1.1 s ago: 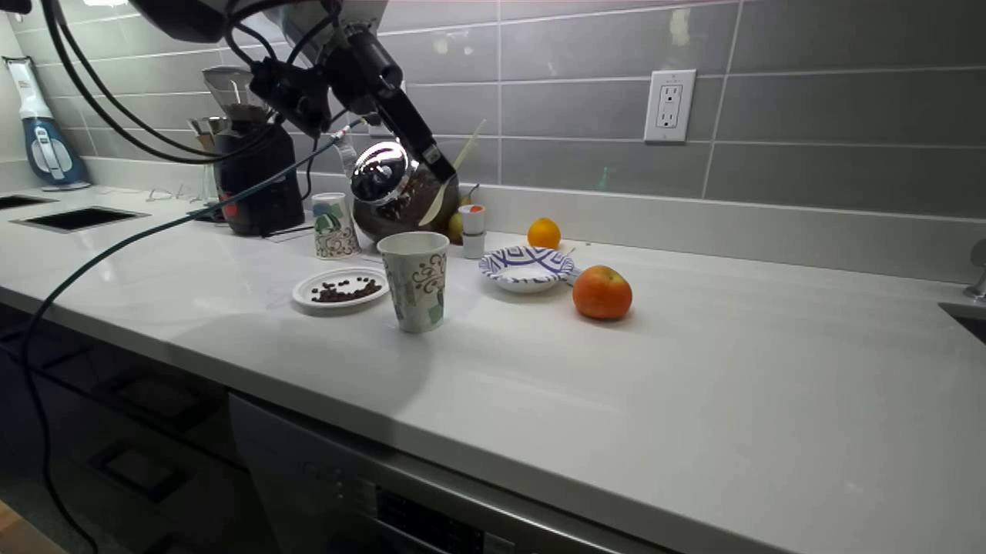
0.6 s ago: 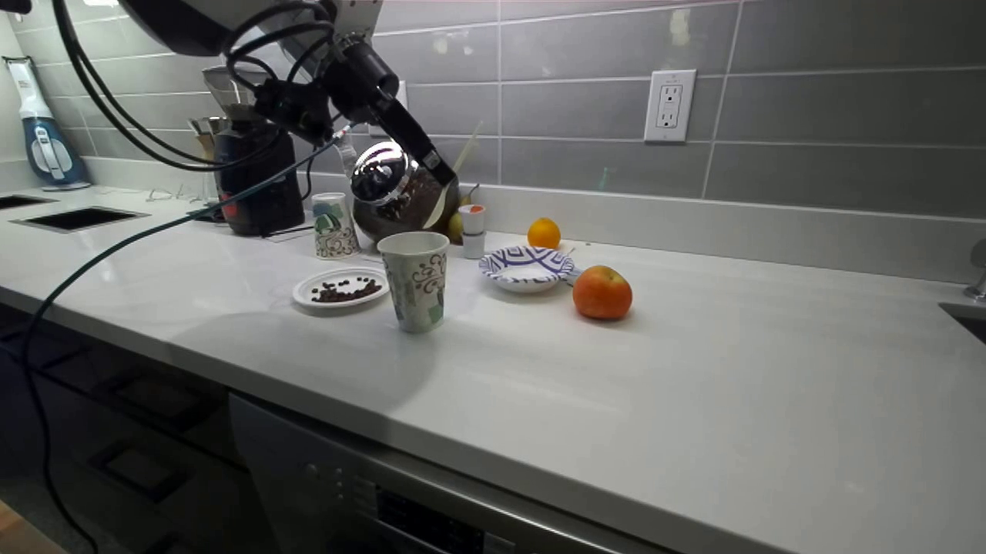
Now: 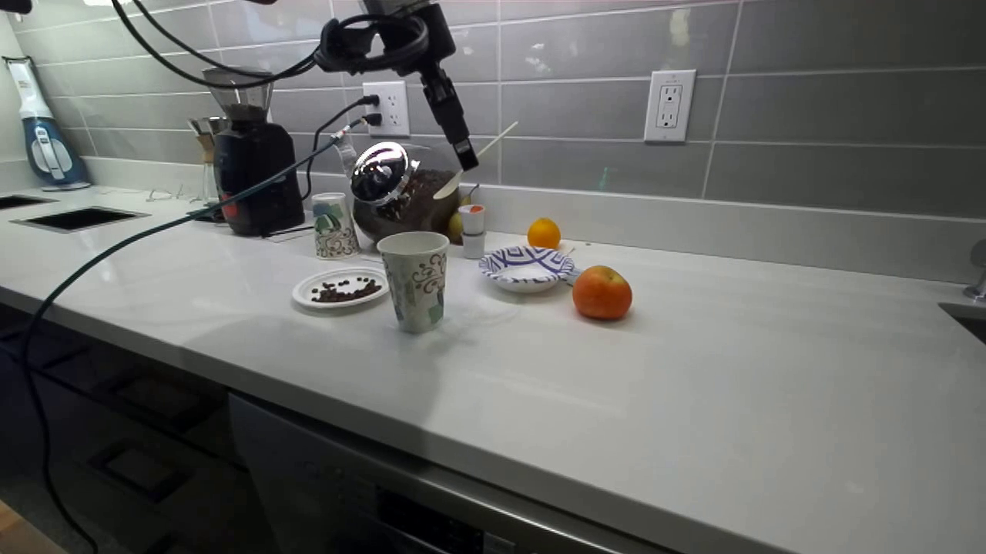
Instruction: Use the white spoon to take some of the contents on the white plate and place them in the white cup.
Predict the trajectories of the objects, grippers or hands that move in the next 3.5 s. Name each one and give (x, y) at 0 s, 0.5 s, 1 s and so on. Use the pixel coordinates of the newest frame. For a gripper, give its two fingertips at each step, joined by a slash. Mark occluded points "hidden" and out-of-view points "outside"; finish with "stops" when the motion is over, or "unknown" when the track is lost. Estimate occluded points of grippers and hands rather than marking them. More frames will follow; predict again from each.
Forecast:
white plastic spoon: (473, 163) (438, 176) (403, 195) (424, 235) (430, 249) (431, 258) (434, 270) (436, 277)
gripper: (471, 168)/(471, 165) (436, 183)/(436, 179) (394, 192)/(394, 187) (424, 241)/(425, 236) (425, 256)/(426, 252) (432, 266)/(433, 263) (431, 265)/(429, 253) (416, 226)/(398, 221)

